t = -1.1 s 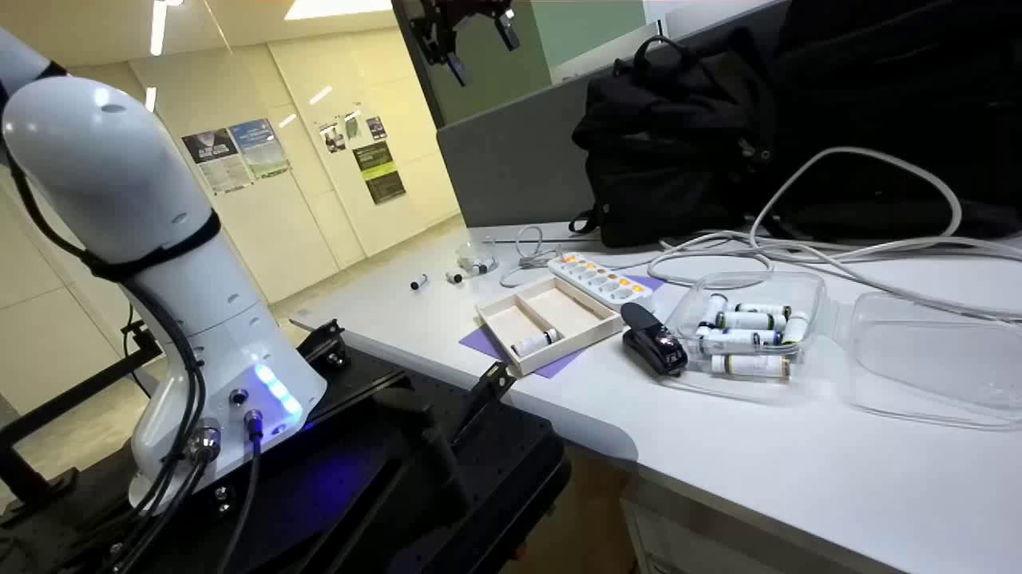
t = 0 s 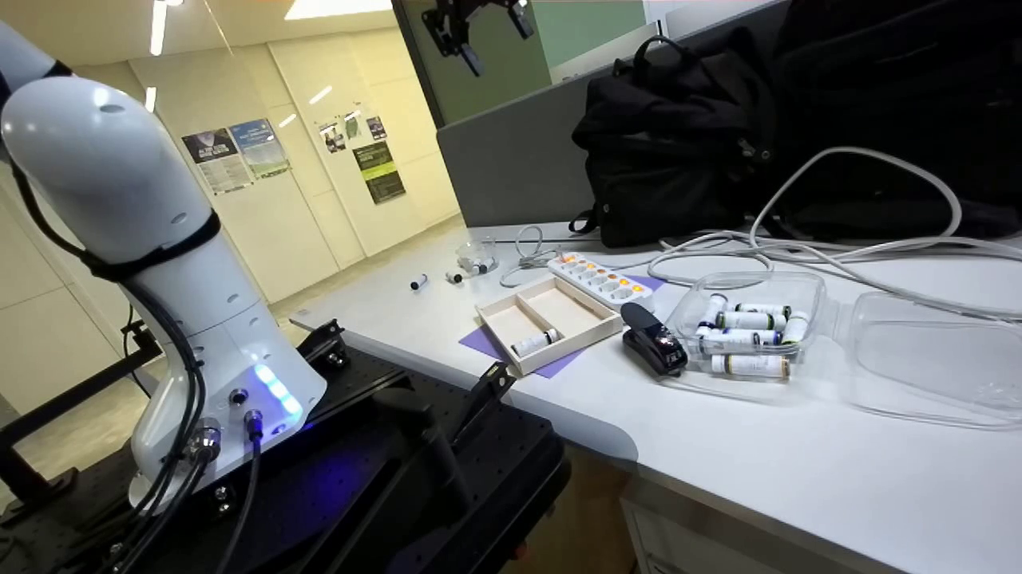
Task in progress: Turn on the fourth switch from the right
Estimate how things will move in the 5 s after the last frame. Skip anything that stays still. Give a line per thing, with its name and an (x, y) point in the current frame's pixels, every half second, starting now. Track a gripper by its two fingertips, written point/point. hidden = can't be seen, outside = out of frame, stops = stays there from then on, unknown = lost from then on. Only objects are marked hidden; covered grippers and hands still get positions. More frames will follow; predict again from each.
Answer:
gripper: (529, 35)/(485, 71) (580, 60)/(537, 86) (580, 89)/(537, 108) (599, 134)/(569, 137) (613, 208)/(605, 205) (599, 239)/(599, 239) (602, 255)/(602, 254) (608, 264)/(608, 264) stops

